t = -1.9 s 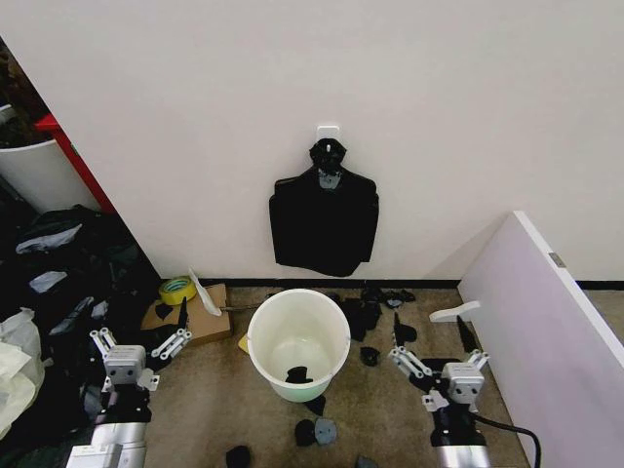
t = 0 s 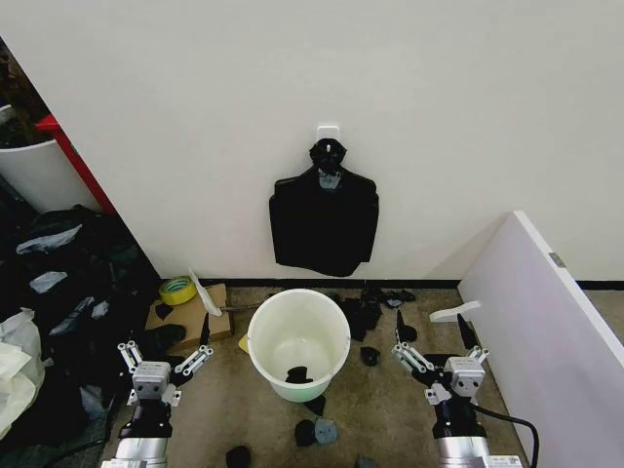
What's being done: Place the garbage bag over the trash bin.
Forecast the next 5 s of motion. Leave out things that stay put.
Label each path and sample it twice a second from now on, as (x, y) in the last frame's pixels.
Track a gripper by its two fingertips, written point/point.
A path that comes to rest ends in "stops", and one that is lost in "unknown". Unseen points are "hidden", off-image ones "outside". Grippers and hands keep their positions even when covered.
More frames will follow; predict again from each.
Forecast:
robot's left gripper: (149, 312)/(205, 316) (154, 311)/(209, 315) (157, 311)/(211, 315) (162, 315)/(215, 319) (163, 316)/(216, 321) (164, 320)/(217, 325) (157, 324)/(211, 326) (150, 325)/(206, 326) stops
robot's right gripper: (455, 315)/(403, 314) (453, 316)/(402, 314) (452, 313)/(401, 311) (439, 309)/(392, 308) (415, 301)/(376, 302) (387, 281)/(357, 285) (366, 255)/(337, 263) (345, 224)/(317, 233) (337, 202)/(310, 208) (329, 185)/(301, 188) (339, 186)/(312, 189)

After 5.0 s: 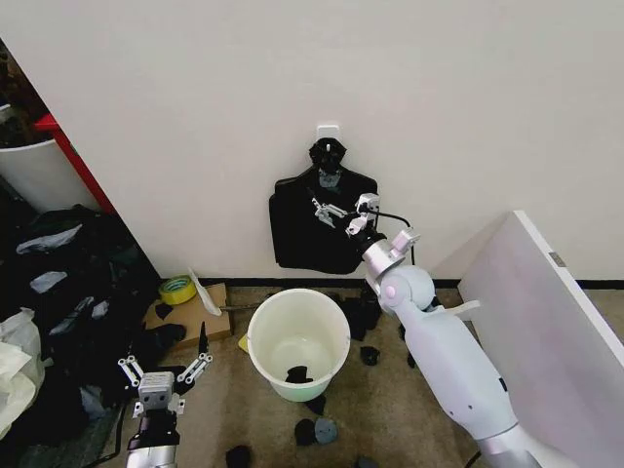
black garbage bag: (324, 214) (323, 214) (322, 214) (322, 214) (322, 214) (321, 216) (320, 226) (317, 234) stops
robot's left gripper: (145, 326)/(201, 325) (144, 325)/(199, 324) (143, 325)/(199, 324) (145, 325)/(200, 324) (145, 324)/(201, 323) (146, 323)/(202, 322) (152, 323)/(206, 322) (153, 322)/(208, 322) (157, 321)/(211, 322) (160, 320)/(213, 320) (164, 320)/(217, 322)
robot's right gripper: (339, 186)/(312, 189) (332, 180)/(310, 182) (327, 179)/(321, 180) (327, 184)/(327, 184) (321, 217)/(321, 217) (309, 272)/(309, 273) (297, 337)/(297, 337) (296, 351)/(296, 351) (295, 358)/(294, 358) (317, 325)/(310, 332) (360, 260)/(337, 271)

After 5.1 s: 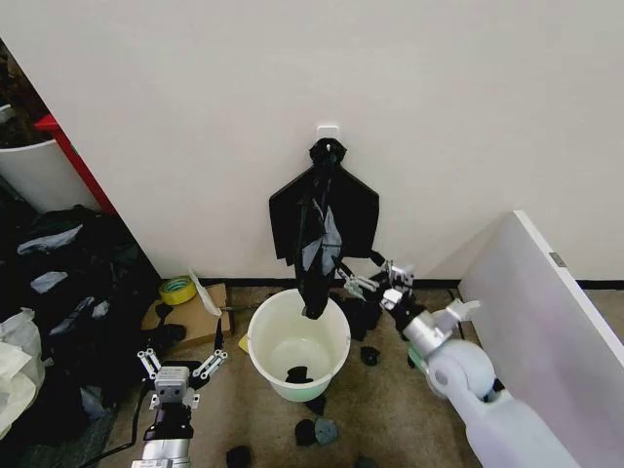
black garbage bag: (318, 236) (317, 236) (318, 236) (316, 236) (317, 238) (319, 238) (324, 237) (327, 238) stops
robot's left gripper: (165, 320)/(218, 322) (157, 320)/(211, 320) (154, 319)/(208, 319) (155, 317)/(209, 318) (172, 300)/(225, 307) (204, 272)/(252, 289) (258, 239)/(296, 261) (288, 226)/(323, 254) (298, 225)/(328, 256) (305, 237)/(321, 257) (308, 246)/(310, 248)
robot's right gripper: (362, 251)/(336, 262) (349, 249)/(327, 256) (333, 253)/(323, 256) (326, 253)/(326, 253) (330, 256)/(329, 256) (335, 260)/(334, 260) (348, 251)/(348, 251) (355, 254)/(355, 254) (355, 252)/(355, 252) (361, 252)/(361, 252) (365, 252)/(365, 252)

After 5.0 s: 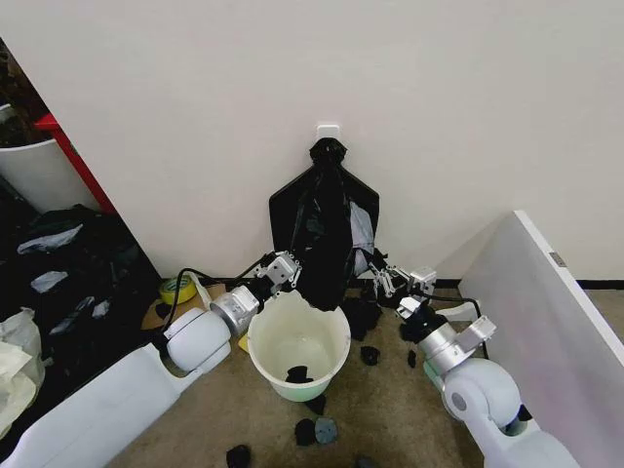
black garbage bag: (331, 237) (329, 245) (327, 253) (323, 261) (316, 271) (309, 282) (303, 294) (302, 316) (296, 329) (290, 340) (285, 351)
robot's left gripper: (308, 246)/(310, 248) (305, 225)/(305, 225) (285, 237)/(285, 237) (294, 267)/(294, 267) (297, 275)/(297, 275) (278, 273)/(278, 273) (261, 274)/(261, 274) (267, 297)/(267, 297) (256, 314)/(257, 314) (238, 339)/(238, 339) (229, 360)/(229, 360)
robot's right gripper: (365, 252)/(365, 252) (368, 252)/(368, 252) (367, 257)/(366, 257) (360, 269)/(360, 269) (357, 274)/(356, 274) (349, 278)/(348, 278) (328, 287)/(328, 287) (337, 314)/(337, 314) (337, 333)/(337, 333) (342, 349)/(342, 349) (344, 364)/(344, 364)

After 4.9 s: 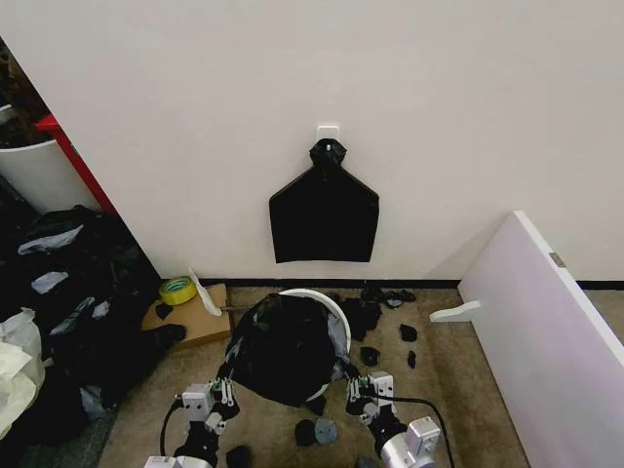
black garbage bag: (286, 349) (281, 357) (288, 362) (287, 358) (287, 355) stops
robot's left gripper: (231, 358)/(232, 358) (222, 377)/(222, 377) (227, 377)/(227, 377) (227, 360)/(227, 360) (227, 347)/(227, 347) (218, 353)/(225, 353) (199, 355)/(227, 354) (173, 355)/(214, 352) (194, 350)/(230, 351) (190, 340)/(232, 342) (172, 350)/(221, 349)
robot's right gripper: (343, 363)/(343, 363) (345, 374)/(345, 374) (353, 375)/(353, 375) (360, 365)/(359, 365) (362, 362)/(362, 362) (361, 365)/(354, 367) (378, 370)/(352, 380) (395, 378)/(359, 395) (390, 375)/(353, 392) (394, 342)/(358, 360) (384, 307)/(354, 328)

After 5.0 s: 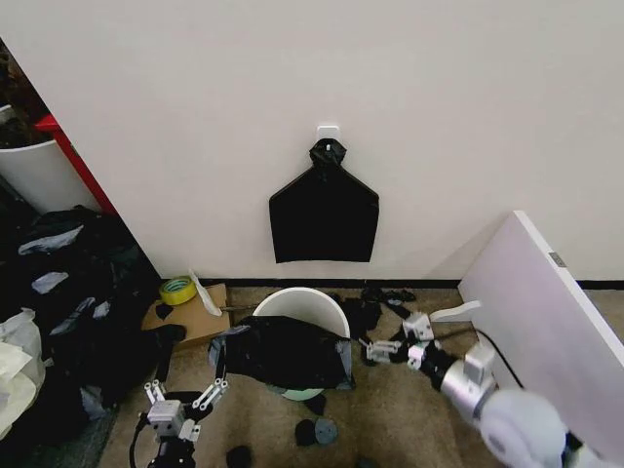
black garbage bag: (284, 352) (284, 352) (284, 352) (283, 353) (282, 354) (280, 356) (285, 346) (293, 341) stops
white plastic trash bin: (298, 342) (298, 342) (298, 342) (298, 342) (298, 343) (296, 344) (304, 336) (318, 334) (324, 334) (323, 338) (321, 342)
robot's left gripper: (172, 350)/(221, 349) (165, 369)/(218, 368) (161, 382)/(215, 380) (154, 388)/(209, 385) (150, 392)/(207, 388) (151, 391)/(207, 386) (154, 383)/(209, 379) (157, 371)/(211, 367) (161, 366)/(215, 363) stops
robot's right gripper: (384, 307)/(354, 328) (351, 291)/(329, 314) (326, 280)/(308, 304) (311, 281)/(299, 304) (302, 295)/(298, 305) (304, 300)/(303, 301) (319, 296)/(319, 296) (346, 299)/(346, 299) (357, 308)/(357, 308) (365, 325)/(364, 325) (356, 324)/(356, 324)

